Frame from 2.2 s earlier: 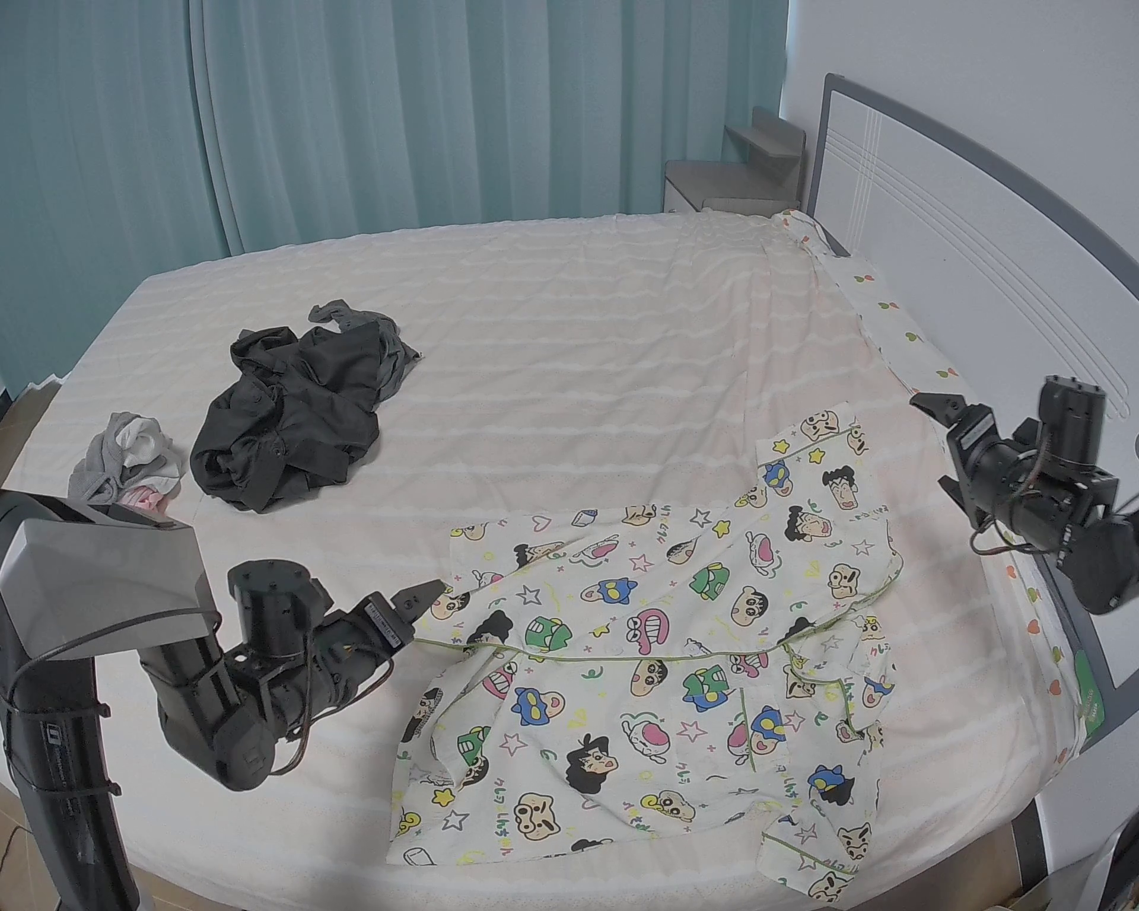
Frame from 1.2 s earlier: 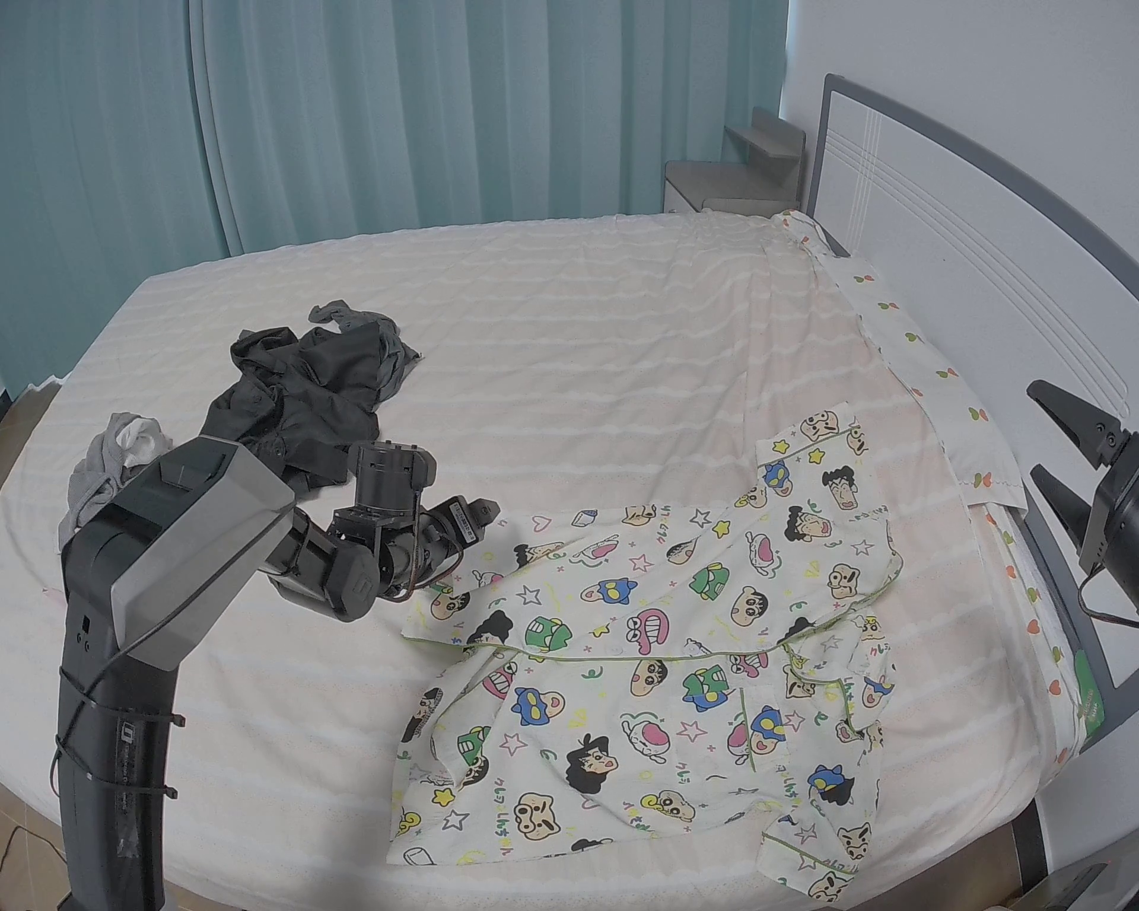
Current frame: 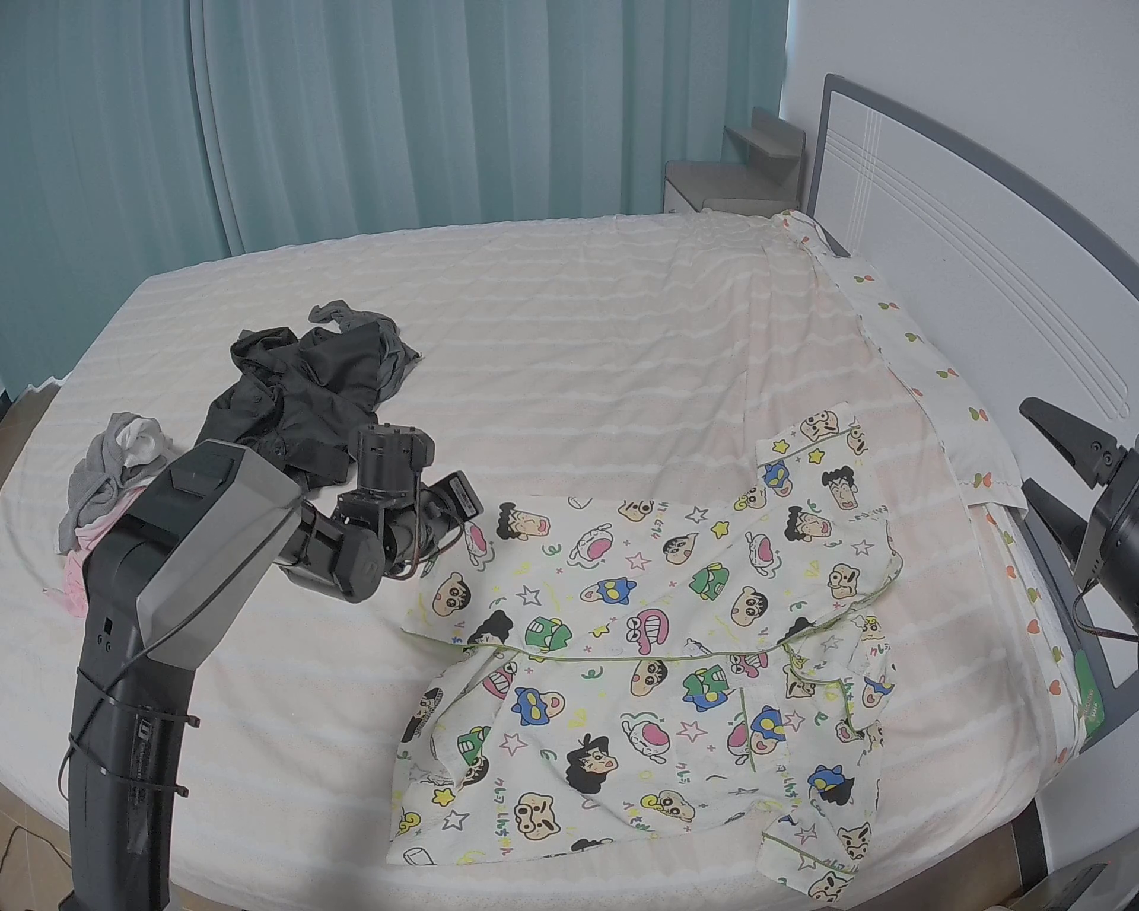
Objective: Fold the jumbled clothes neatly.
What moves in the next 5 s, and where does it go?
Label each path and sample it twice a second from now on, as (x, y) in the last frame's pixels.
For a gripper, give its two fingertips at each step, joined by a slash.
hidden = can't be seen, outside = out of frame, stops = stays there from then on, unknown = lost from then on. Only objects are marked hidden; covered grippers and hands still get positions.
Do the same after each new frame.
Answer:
robot's left gripper: (452, 486)/(454, 484) (438, 476)/(440, 474) (401, 484)/(445, 454) (373, 522)/(430, 483) (363, 636)/(426, 599) (375, 722)/(437, 693) (407, 704)/(471, 684) (437, 703)/(447, 700) (402, 708)/(406, 707) (372, 682)/(375, 681) (383, 665)/(442, 642)
robot's right gripper: (1031, 396)/(1030, 475) (1026, 404)/(1026, 482) (1024, 407)/(1025, 485) (1029, 403)/(1028, 481) (1037, 397)/(1033, 477) (1047, 390)/(1040, 469) (1054, 385)/(1044, 465) stops

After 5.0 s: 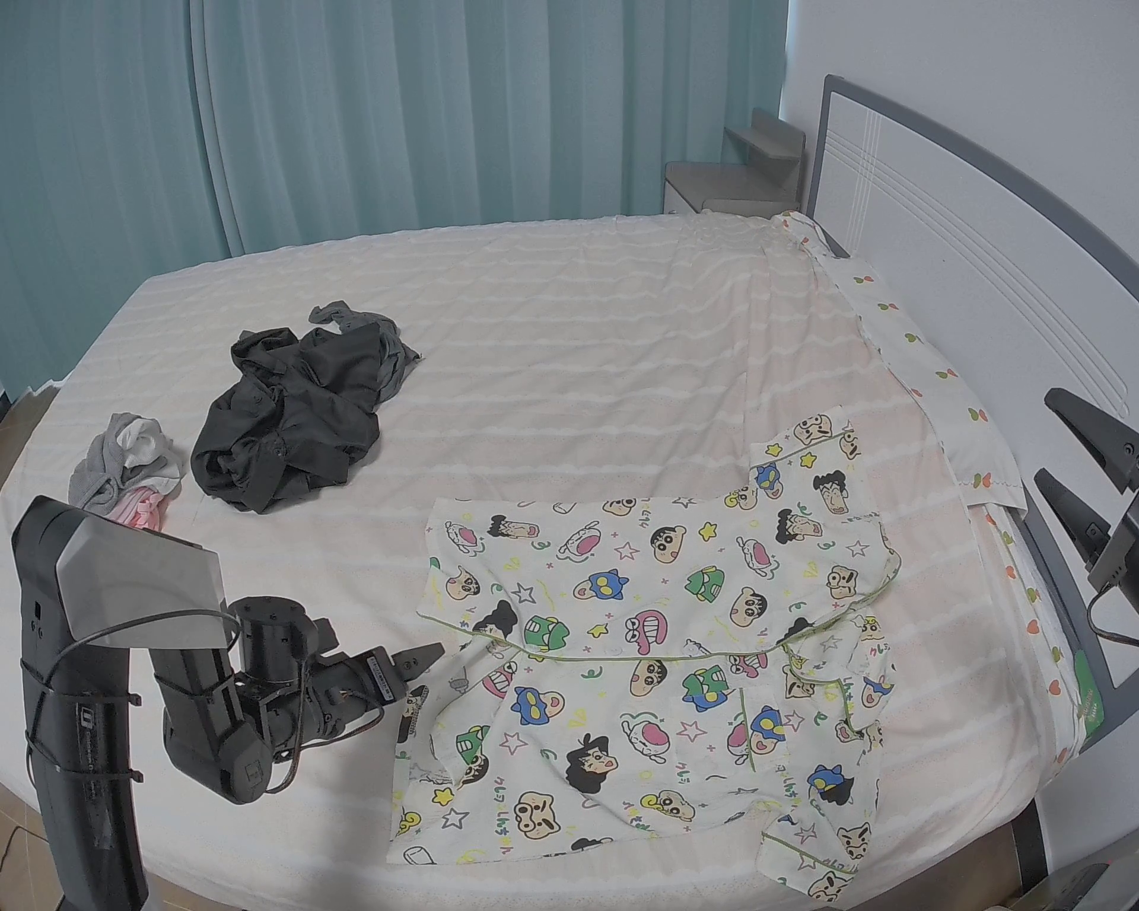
robot's left gripper: (383, 665)/(442, 642) (452, 667)/(481, 659) (420, 662)/(422, 661) (397, 640)/(400, 640) (365, 648)/(420, 633) (341, 663)/(397, 633) (377, 707)/(439, 683) (392, 733)/(456, 712) (415, 727)/(453, 716) (407, 709)/(410, 708) (387, 664)/(390, 663)

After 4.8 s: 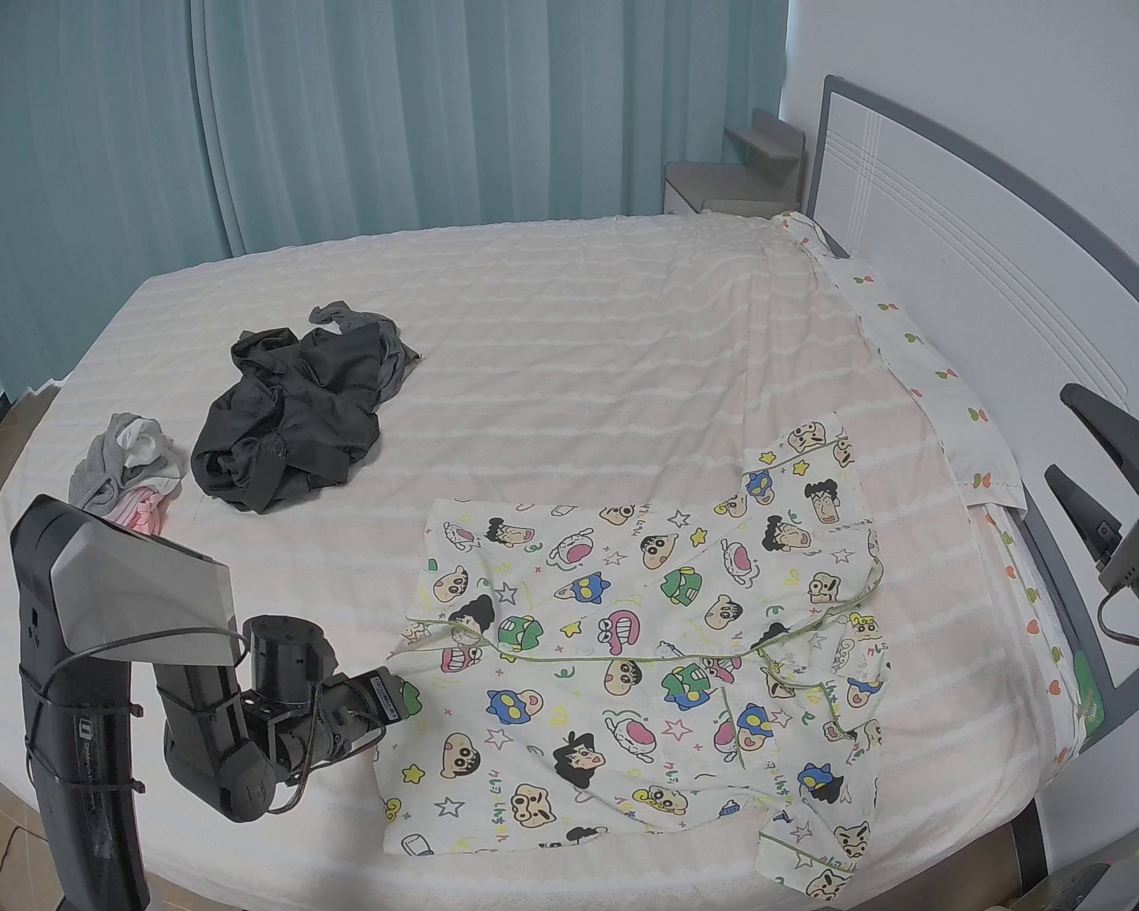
robot's left gripper: (390, 673)/(393, 672) (379, 650)/(381, 648) (338, 665)/(398, 636) (314, 729)/(362, 690) (323, 755)/(367, 714) (325, 763)/(370, 723) stops
robot's right gripper: (1075, 380)/(1055, 461) (1074, 382)/(1055, 462) (1050, 420)/(1046, 492) (944, 545)/(971, 599) (888, 575)/(922, 617) (860, 595)/(895, 634) (849, 613)/(883, 647) (867, 633)/(869, 635) (930, 604)/(932, 606) (949, 593)/(950, 595) (897, 547)/(928, 585)

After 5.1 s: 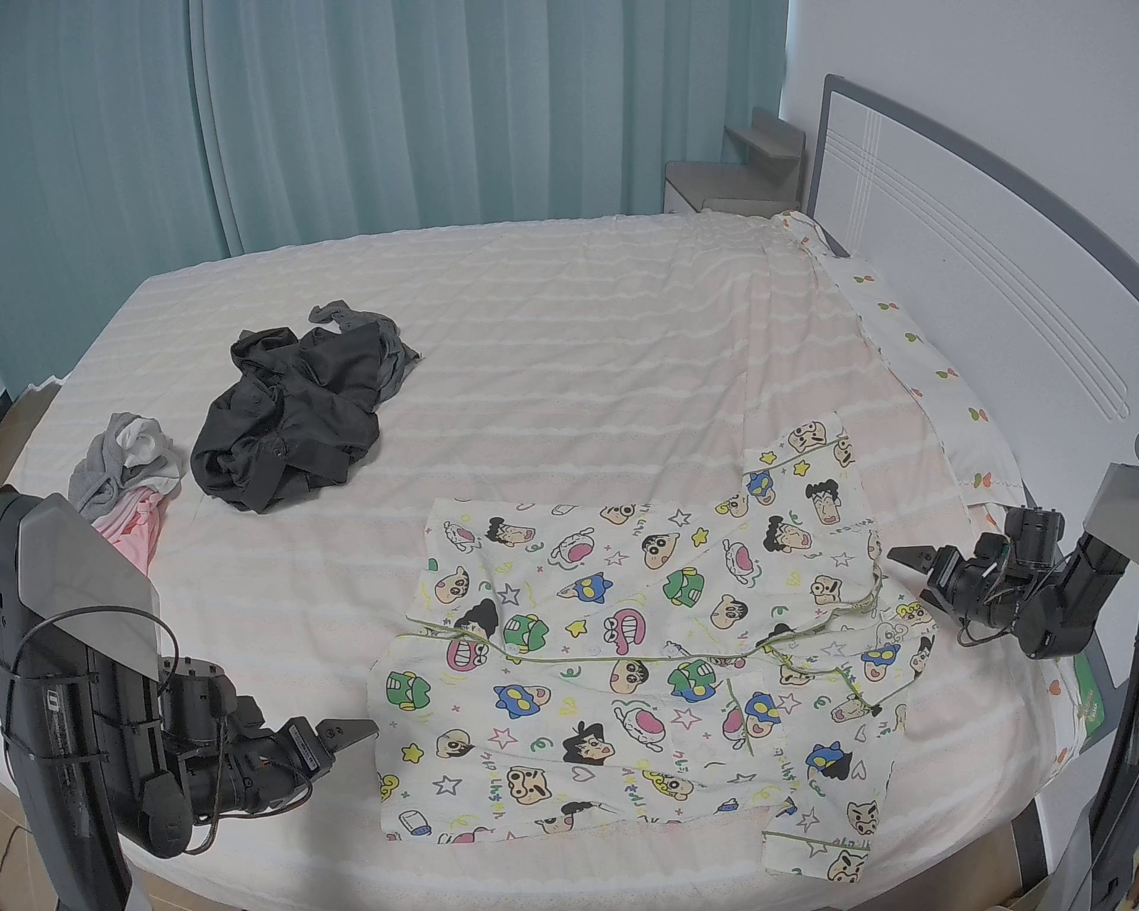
cartoon-print pajama shirt: (650, 660) (650, 660) (650, 660) (657, 658) (668, 656) (676, 653) (676, 649) (674, 625) (669, 576) stops
robot's right gripper: (888, 549)/(920, 587) (879, 571)/(906, 601) (892, 589)/(894, 591) (930, 577)/(932, 579) (956, 565)/(957, 566) (961, 567)/(962, 569) (947, 563)/(978, 605) (912, 660)/(947, 685) (861, 700)/(900, 715) (823, 730)/(869, 740) (829, 727)/(849, 734)

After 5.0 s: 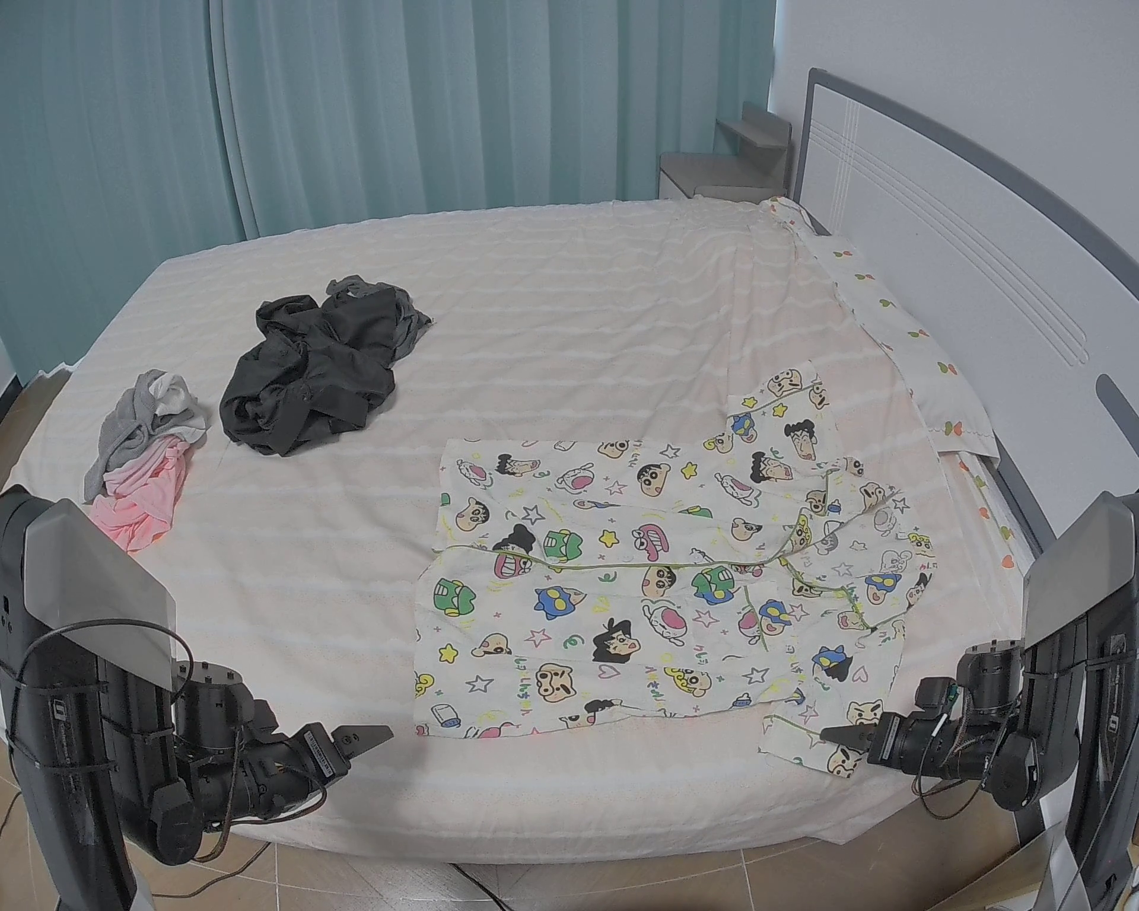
cartoon-print pajama shirt: (669, 573) (670, 573) (673, 575) (675, 579) (676, 580) (676, 580) (675, 581) (673, 582) (671, 587) (667, 597) (666, 609)
robot's left gripper: (336, 770)/(386, 732) (336, 770)/(386, 733) (336, 770)/(386, 733) (343, 773)/(394, 736) (380, 747)/(435, 704) (401, 735)/(462, 698) (421, 716)/(487, 679) (451, 715)/(454, 714) (428, 741)/(432, 739) (421, 756)/(424, 754) (415, 773)/(418, 772)
robot's right gripper: (829, 727)/(849, 734) (849, 734)/(851, 735) (871, 746)/(873, 747) (890, 762)/(892, 762) (881, 760)/(883, 760) (879, 756)/(881, 757) (879, 755)/(881, 756) (879, 756)/(881, 756) (881, 769)/(883, 769) (887, 786)/(889, 785) (893, 804)/(895, 804)

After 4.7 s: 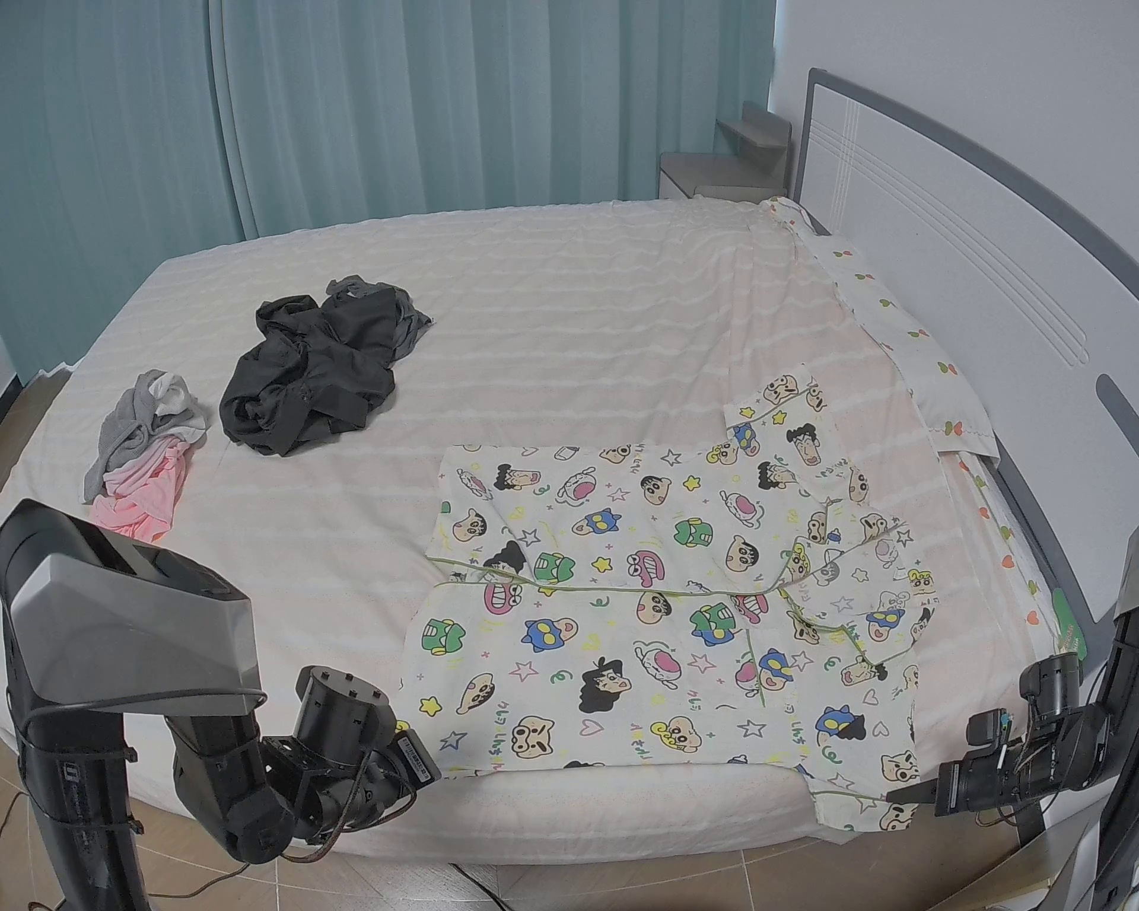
cartoon-print pajama shirt: (666, 601) (666, 614) (670, 598) (675, 583) (677, 573) (678, 566) stops
robot's left gripper: (418, 762)/(421, 760) (414, 785)/(417, 783) (426, 732)/(429, 730) (443, 657)/(446, 655) (453, 611)/(456, 608) (474, 575)/(476, 572) (441, 581)/(496, 524) (434, 602)/(488, 545) (454, 609)/(509, 551) (448, 614)/(509, 562) (424, 605)/(486, 545)
robot's right gripper: (891, 792)/(893, 792) (895, 804)/(897, 804) (909, 748)/(911, 748) (920, 669)/(921, 669) (916, 615)/(918, 616) (913, 593)/(915, 595) (911, 589)/(912, 590) (913, 554)/(915, 556) (908, 547)/(909, 549) (907, 564)/(908, 566) (906, 569)/(907, 571)

